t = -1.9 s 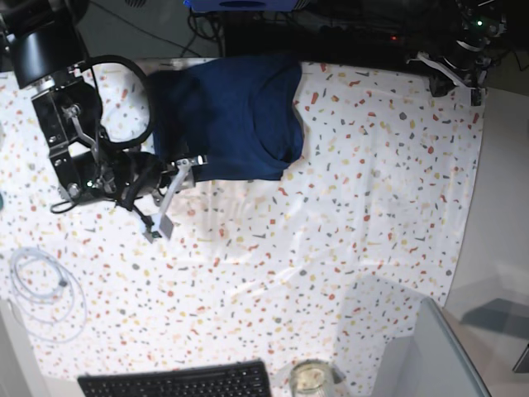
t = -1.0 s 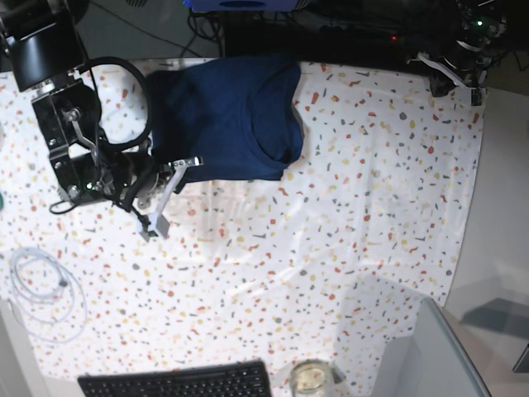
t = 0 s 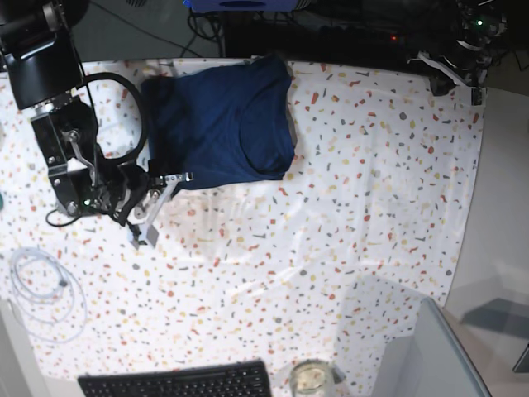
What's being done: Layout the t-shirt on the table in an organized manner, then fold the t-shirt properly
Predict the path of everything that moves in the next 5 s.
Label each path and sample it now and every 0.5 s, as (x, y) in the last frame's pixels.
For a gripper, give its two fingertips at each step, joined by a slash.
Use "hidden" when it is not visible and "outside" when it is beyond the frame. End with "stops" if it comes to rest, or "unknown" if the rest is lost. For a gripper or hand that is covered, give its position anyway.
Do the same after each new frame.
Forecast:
navy blue t-shirt: (219, 125) (218, 127) (215, 127) (213, 128) (212, 128) (212, 128) (212, 128) (217, 130) (224, 134) (231, 138) (209, 146)
robot's left gripper: (434, 93)/(434, 93) (433, 93)/(433, 93) (433, 94)/(433, 94) (432, 94)/(432, 94) (292, 141)/(292, 141) (307, 158)/(299, 155) (282, 134)/(245, 118) (261, 129)/(250, 126) (271, 149)/(265, 148) (264, 184)/(261, 178) (203, 196)/(203, 188)
robot's right gripper: (174, 187)/(162, 188) (166, 196)/(151, 197) (165, 171)/(164, 171) (176, 183)/(175, 183) (170, 169)/(169, 170) (124, 160)/(123, 160) (124, 157)/(123, 157) (123, 155)/(121, 155) (108, 159)/(107, 159) (100, 157)/(99, 157) (100, 148)/(99, 147)

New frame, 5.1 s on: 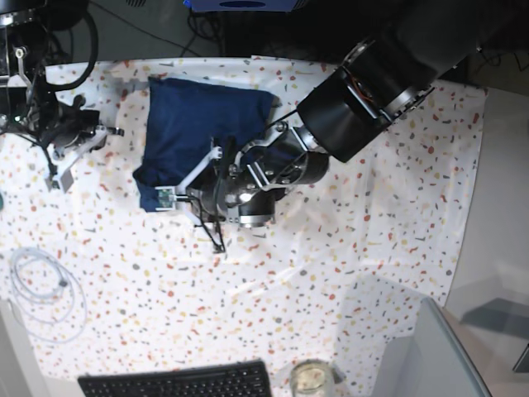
navy blue t-shirt: (205, 148) (200, 148) (200, 150) (202, 156) stops
robot's left gripper: (194, 194)/(194, 186) (187, 200)/(187, 192) (193, 203)/(193, 195) (200, 204)/(200, 197) (202, 207)/(202, 199) (196, 240)/(196, 203) (195, 281)/(190, 235) (329, 198)/(329, 198) (417, 129)/(417, 129) (419, 126)/(419, 126) (415, 123)/(414, 123)
robot's right gripper: (100, 148)/(99, 148) (100, 145)/(99, 144) (100, 146)/(99, 146) (100, 146)/(99, 146) (100, 147)/(99, 146) (100, 147)/(99, 146) (102, 152)/(101, 152) (189, 128)/(188, 128) (191, 128)/(190, 128) (175, 122)/(175, 122) (164, 122)/(163, 122)

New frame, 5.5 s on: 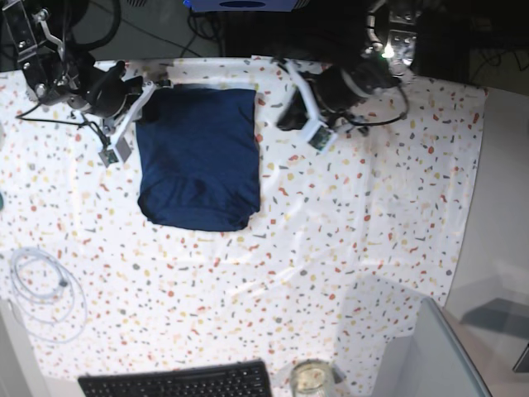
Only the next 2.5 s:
robot's left gripper: (279, 126)/(279, 126) (319, 123)/(319, 123) (352, 55)/(352, 55) outside outside outside
robot's right gripper: (151, 124)/(151, 124) (151, 116)/(151, 116) (99, 61)/(99, 61) outside outside outside

